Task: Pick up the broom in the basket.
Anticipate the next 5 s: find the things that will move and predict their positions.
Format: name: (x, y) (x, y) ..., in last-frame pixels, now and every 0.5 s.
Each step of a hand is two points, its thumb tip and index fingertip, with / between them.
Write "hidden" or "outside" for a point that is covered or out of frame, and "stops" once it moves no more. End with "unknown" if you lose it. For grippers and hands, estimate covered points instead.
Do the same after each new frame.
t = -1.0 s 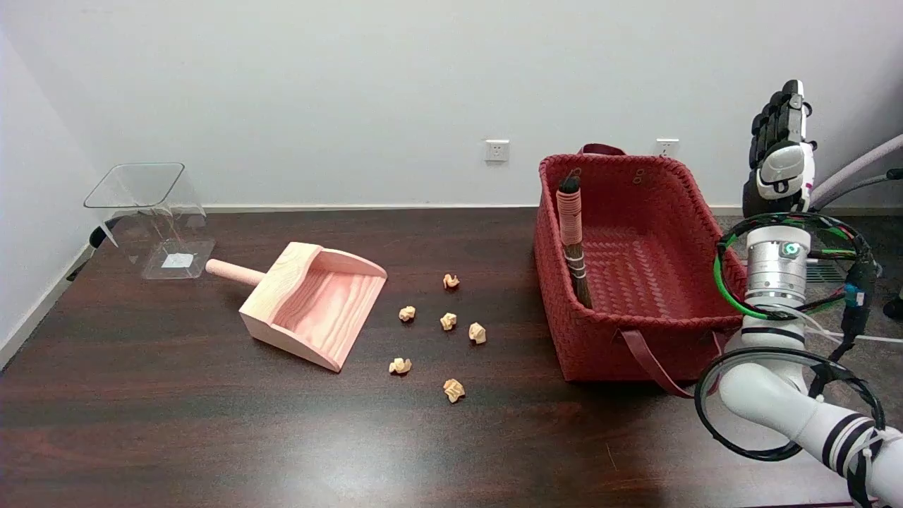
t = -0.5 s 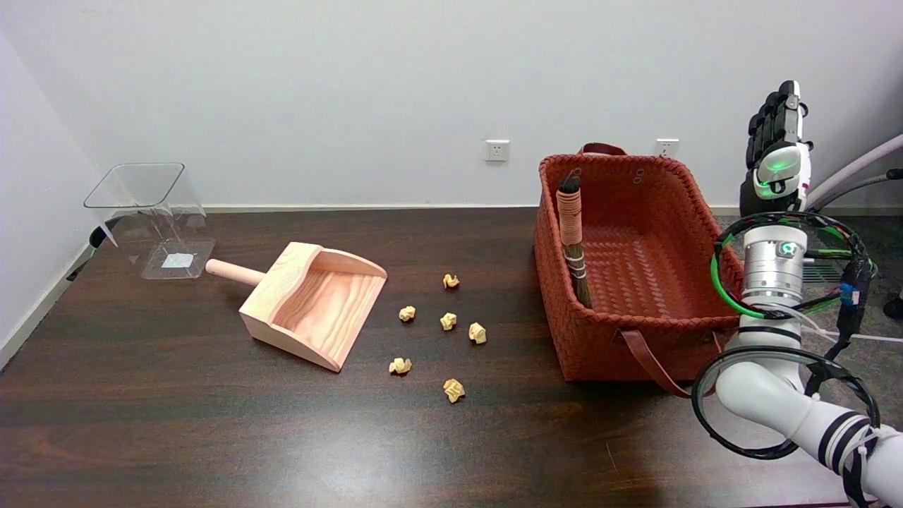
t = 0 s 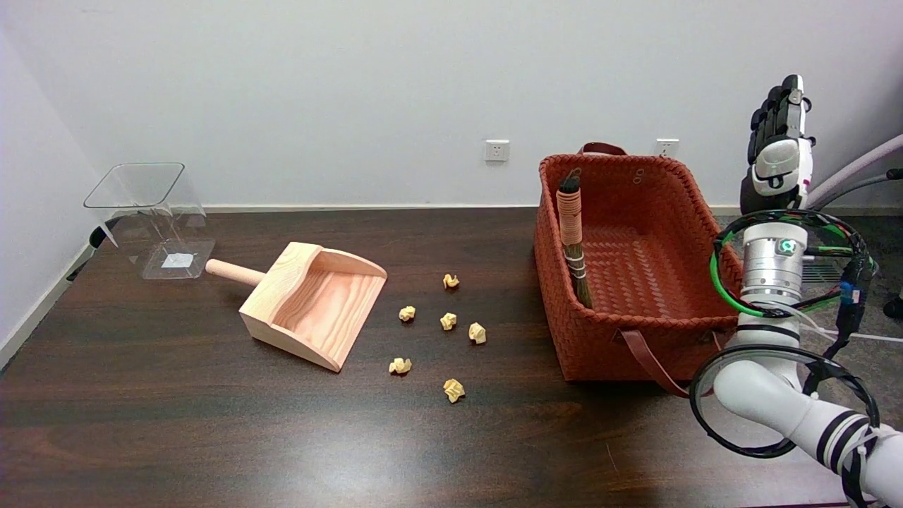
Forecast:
small straw broom with wrapped handle: (576, 253) (576, 253) (576, 253) (576, 253) (576, 253) (576, 253) (576, 253) (576, 251) (574, 259) (578, 260) (605, 249)
white and black five-fingered robot hand: (765, 168)/(793, 76) (721, 171)/(741, 79) (700, 192)/(717, 99) (675, 213)/(691, 118) (634, 235)/(655, 130) (594, 254)/(618, 141) (574, 267)/(590, 144) (550, 272)/(571, 154) (537, 266)/(549, 213) (536, 254)/(545, 230) (556, 212)/(567, 197)

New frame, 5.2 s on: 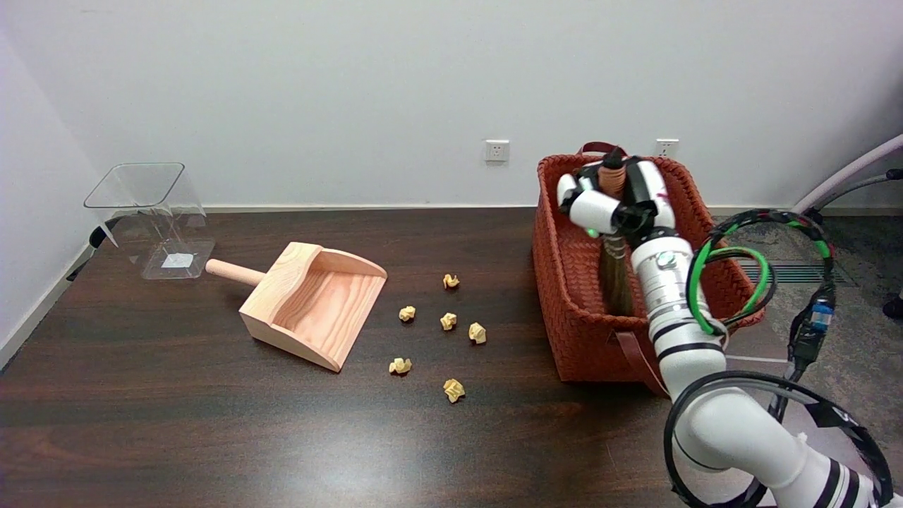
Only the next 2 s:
small straw broom with wrapped handle: (615, 244) (642, 209) (635, 158) (586, 119) (526, 110)
white and black five-fingered robot hand: (564, 195)/(576, 183) (595, 139)/(611, 132) (587, 79)/(604, 73) (525, 41)/(544, 35) (450, 42)/(468, 34)

